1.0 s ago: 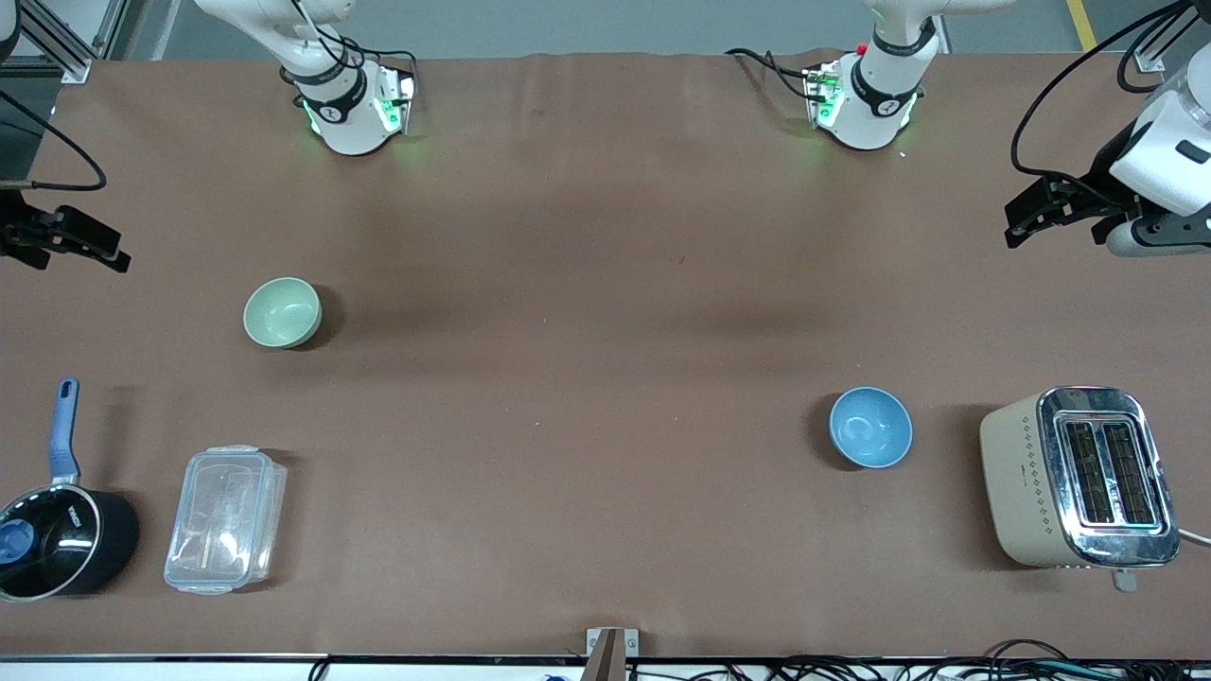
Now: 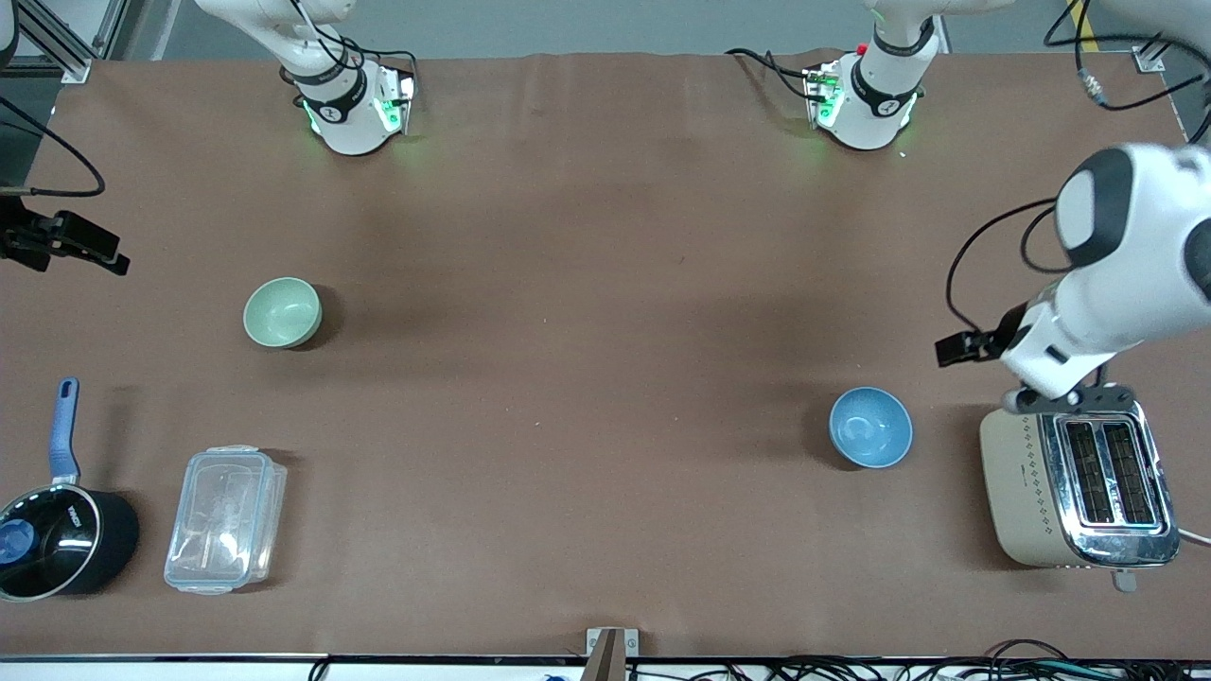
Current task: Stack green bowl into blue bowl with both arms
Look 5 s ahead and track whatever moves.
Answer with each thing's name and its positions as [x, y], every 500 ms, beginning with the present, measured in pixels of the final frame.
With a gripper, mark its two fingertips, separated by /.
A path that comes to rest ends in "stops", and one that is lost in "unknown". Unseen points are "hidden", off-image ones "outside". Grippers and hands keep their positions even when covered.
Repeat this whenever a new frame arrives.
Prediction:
green bowl: [282, 312] [282, 312] [282, 312] [282, 312] [282, 312] [263, 316] [226, 314] [316, 319] [457, 324] [542, 325] [579, 336]
blue bowl: [870, 428] [870, 428] [870, 428] [858, 433] [808, 424] [697, 402] [622, 385] [582, 370] stops
robot's left gripper: [941, 364]/[1005, 360] [912, 413]/[968, 409] [891, 429]/[927, 427] [893, 430]/[895, 429] [843, 417]/[846, 417] [734, 390]/[737, 389] [654, 370]/[656, 369] [610, 354]/[613, 353] [614, 366]/[629, 360] [706, 431]/[754, 403] [890, 430]/[952, 407]
robot's right gripper: [51, 265]/[125, 269] [68, 293]/[133, 296] [154, 321]/[201, 322] [218, 326]/[252, 324] [254, 312]/[270, 310] [233, 317]/[235, 317] [187, 316]/[189, 316] [277, 319]/[279, 319] [432, 314]/[434, 314] [505, 321]/[507, 321] [543, 331]/[545, 331]

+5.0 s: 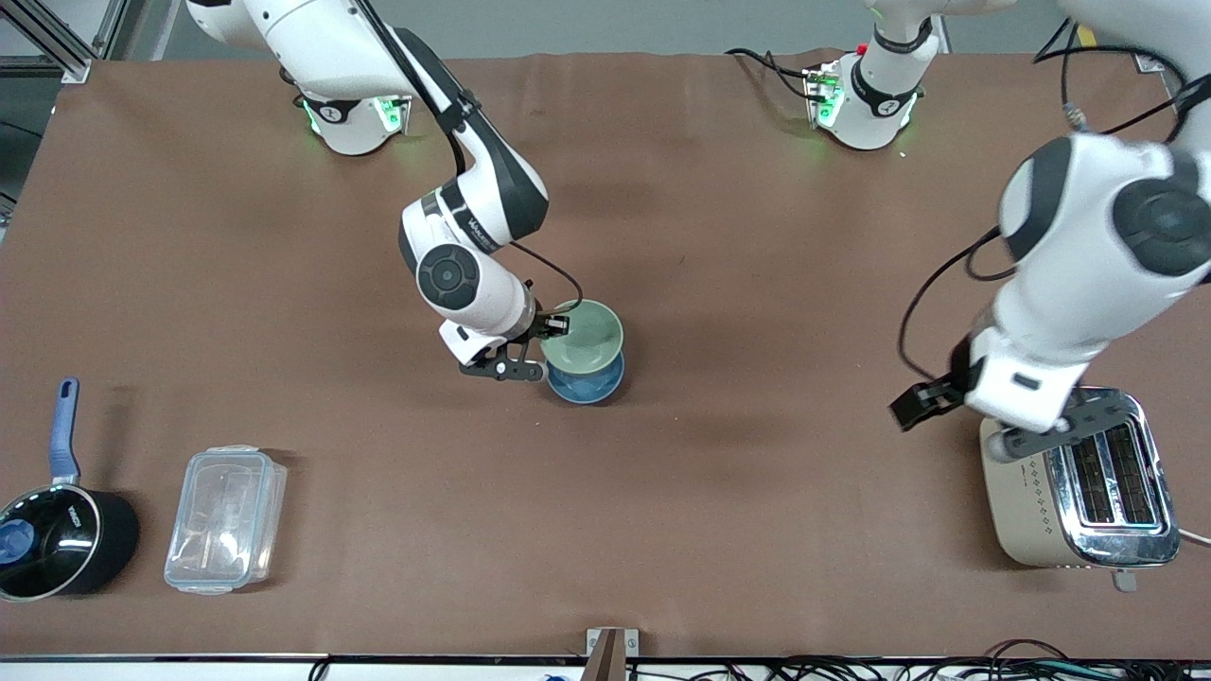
green bowl: [581, 337] [581, 352] [584, 355] stops
robot's left gripper: [901, 426]/[965, 404] [995, 347]/[1074, 335] [1044, 278]/[1124, 272] [1034, 271]/[1113, 266] [1038, 271]/[1117, 266] [1040, 271]/[1119, 266] [1046, 266]/[1126, 261] [1046, 266]/[1126, 261] [1045, 266]/[1125, 261] stops
robot's right gripper: [543, 332]/[545, 332] [543, 345]/[545, 345] [548, 348]/[550, 348] [549, 344]/[557, 346] [521, 358]/[563, 365] [338, 380]/[394, 394] [158, 341]/[222, 351] [52, 273]/[130, 279] [37, 246]/[117, 252] [3, 243]/[86, 251] outside/[76, 267]

